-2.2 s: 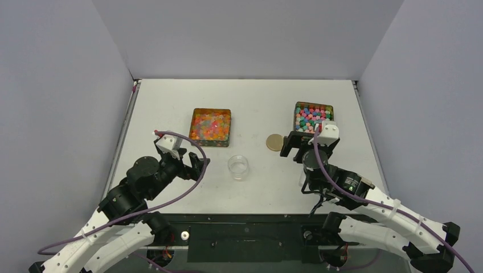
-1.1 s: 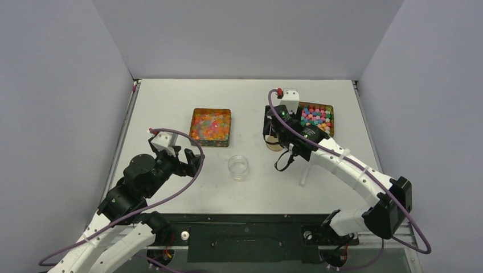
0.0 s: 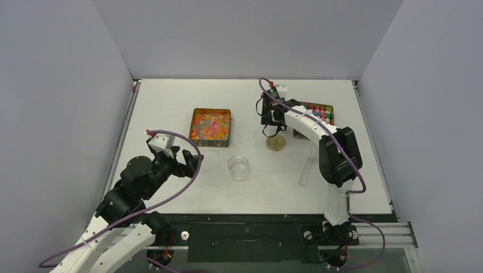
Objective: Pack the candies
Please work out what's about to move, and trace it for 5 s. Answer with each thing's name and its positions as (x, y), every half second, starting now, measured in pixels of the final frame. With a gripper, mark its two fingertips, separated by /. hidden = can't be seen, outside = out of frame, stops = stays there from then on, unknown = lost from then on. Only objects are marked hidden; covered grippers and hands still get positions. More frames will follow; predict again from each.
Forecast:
gold round lid: (275, 143) (275, 143) (275, 143) (275, 143) (273, 150) (270, 164) (268, 175) stops
robot's right gripper: (267, 121)/(278, 123) (268, 125)/(278, 127) (269, 130)/(278, 132) (270, 131)/(279, 133) (269, 140)/(277, 141) (265, 153)/(274, 154) (261, 168)/(270, 168) (253, 145)/(264, 146) (234, 137)/(247, 137) (228, 147)/(241, 146) (225, 157)/(237, 154)

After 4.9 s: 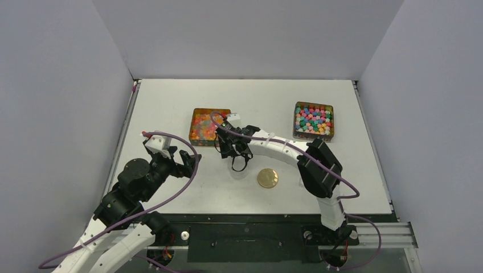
clear round jar: (239, 167) (241, 173) (243, 179) (245, 183) stops
tin of multicolored candies: (314, 121) (314, 121) (314, 121) (314, 121) (314, 121) (314, 121) (314, 121) (314, 121) (313, 121) (312, 122) (298, 124)
robot's right gripper: (225, 154)/(238, 152) (229, 163)/(240, 160) (231, 172)/(242, 169) (238, 161)/(249, 158) (268, 133)/(280, 134) (288, 115)/(299, 117) (290, 117)/(300, 120) (289, 118)/(295, 120) (292, 121)/(293, 121) (292, 121)/(292, 121) (277, 124)/(277, 124)

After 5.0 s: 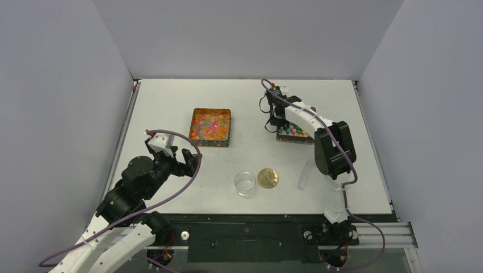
tin of multicolored candies: (297, 124) (282, 127) (275, 130) stops
tin of orange gummy candies: (211, 127) (211, 127) (211, 127) (211, 127) (211, 127) (211, 127) (211, 127) (211, 127) (211, 128) (217, 131) (227, 135)
robot's right gripper: (276, 124)/(276, 124) (262, 130)/(262, 130) (252, 134)/(255, 134) (236, 119)/(243, 119) (220, 119)/(228, 119) (220, 125)/(226, 126) (222, 129)/(227, 129) (225, 130)/(227, 130) (227, 130)/(227, 130) (236, 131)/(236, 131) (245, 135)/(245, 135)

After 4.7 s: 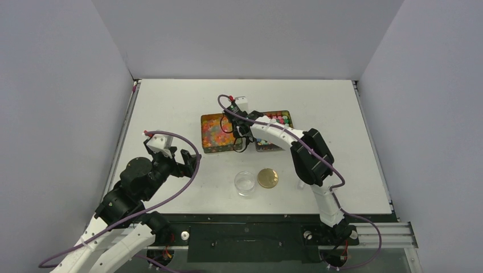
tin of orange gummy candies: (221, 133) (229, 135) stops
clear plastic scoop: (309, 165) (309, 165) (309, 165) (309, 165) (309, 165) (309, 165) (309, 165) (309, 165) (311, 164) (312, 159) (288, 149)
robot's right gripper: (240, 133)/(240, 133) (250, 135)/(250, 135) (250, 136)/(252, 135) (261, 135)/(265, 135) (281, 151)/(288, 152) (294, 161)/(302, 163) (299, 166)/(307, 168) (304, 171)/(310, 173) (305, 171)/(308, 173) (306, 164)/(310, 166) (287, 159)/(291, 159)

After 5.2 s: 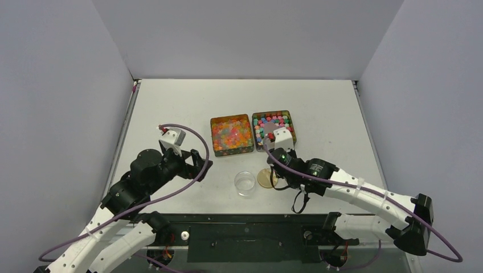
clear plastic scoop: (274, 143) (238, 171) (232, 184) (231, 186) (231, 188) (232, 189) (235, 191) (237, 192) (238, 194) stops
robot's left gripper: (193, 154)/(212, 162) (203, 165)/(219, 173) (209, 177)/(222, 186) (214, 186)/(222, 191) (218, 189)/(219, 190) (220, 189)/(220, 189) (224, 190)/(224, 190) (225, 192)/(225, 192) (225, 194)/(225, 194) (225, 194)/(225, 194) (221, 189)/(228, 192)
robot's right gripper: (276, 164)/(281, 163) (254, 189)/(257, 185) (249, 196)/(250, 191) (247, 196)/(249, 191) (247, 197)/(249, 193) (248, 198)/(250, 193) (250, 202)/(253, 193) (247, 202)/(250, 193) stops

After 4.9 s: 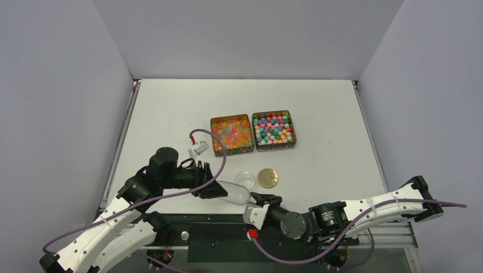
clear plastic scoop: (240, 195) (247, 169) hidden hidden (266, 133) (265, 134) (265, 135) (264, 134) stops
robot's left gripper: (223, 191)/(228, 193) (205, 172)/(220, 177) (194, 165)/(213, 172) (194, 165)/(212, 173) stops
robot's right gripper: (248, 202)/(249, 197) (254, 180)/(257, 176) (274, 153)/(277, 150) (291, 144)/(293, 141) (294, 139)/(295, 136) (291, 137)/(293, 134) (290, 138)/(291, 134) (284, 136)/(286, 132) (273, 132)/(275, 129) (267, 131)/(269, 128) (266, 131)/(269, 129)

